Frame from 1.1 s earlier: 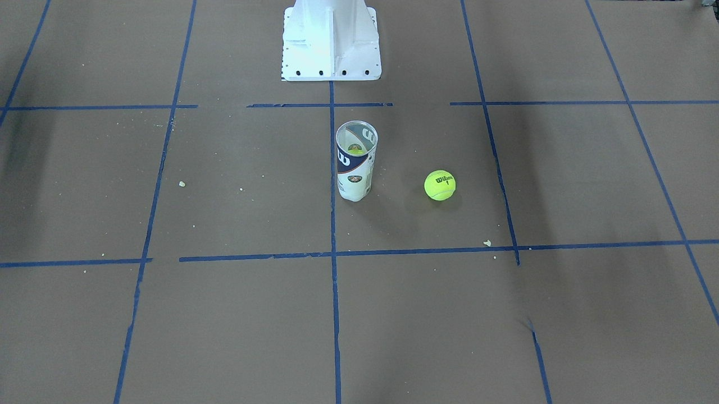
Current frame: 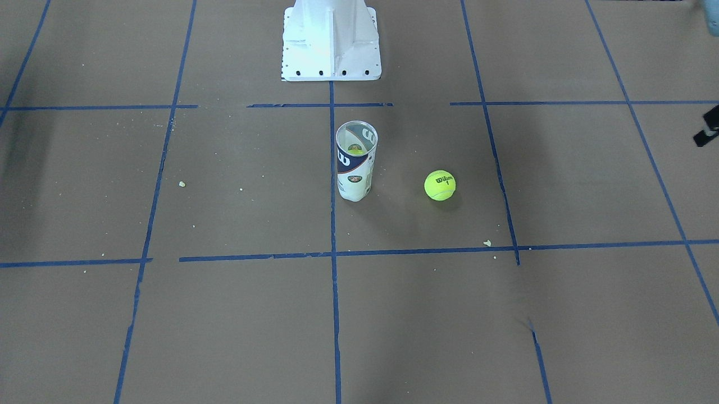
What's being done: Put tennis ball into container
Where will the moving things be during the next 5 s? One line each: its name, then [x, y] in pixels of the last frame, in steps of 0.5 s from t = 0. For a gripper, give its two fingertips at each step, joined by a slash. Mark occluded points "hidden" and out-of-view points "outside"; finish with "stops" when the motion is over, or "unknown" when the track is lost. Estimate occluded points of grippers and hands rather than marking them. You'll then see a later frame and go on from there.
yellow tennis ball: [439, 185] [439, 185] [439, 185] [439, 185] [439, 185] [439, 185] [439, 185] [443, 182] [450, 177] [432, 162] [400, 141]
robot's left gripper: [691, 139]/[645, 136] [539, 146]/[492, 141] [497, 182]/[454, 177] [467, 181]/[428, 179] [460, 184]/[422, 182] [457, 188]/[421, 186] [456, 189]/[420, 187] [456, 193]/[422, 192] [455, 191]/[429, 189] [489, 161]/[456, 161] [453, 119]/[417, 122]

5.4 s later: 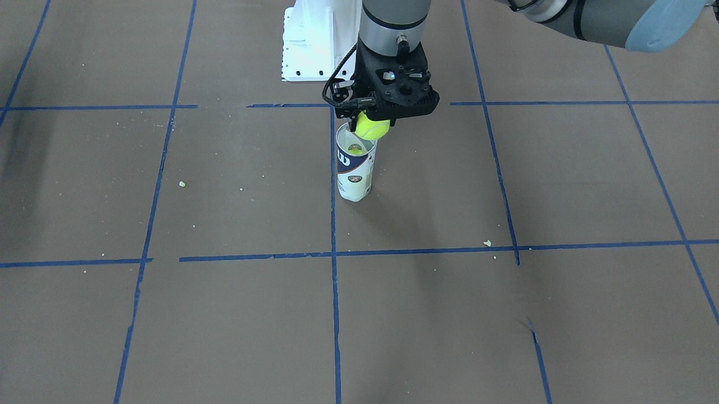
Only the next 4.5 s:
yellow tennis ball: [373, 123] [368, 130] [362, 136] [359, 143] stops
robot's left gripper: [387, 127]/[352, 131] [378, 136]/[344, 140] [382, 139]/[346, 143] [391, 134]/[342, 137] [408, 117]/[358, 117] [513, 154]/[460, 152] outside/[669, 192] outside outside outside

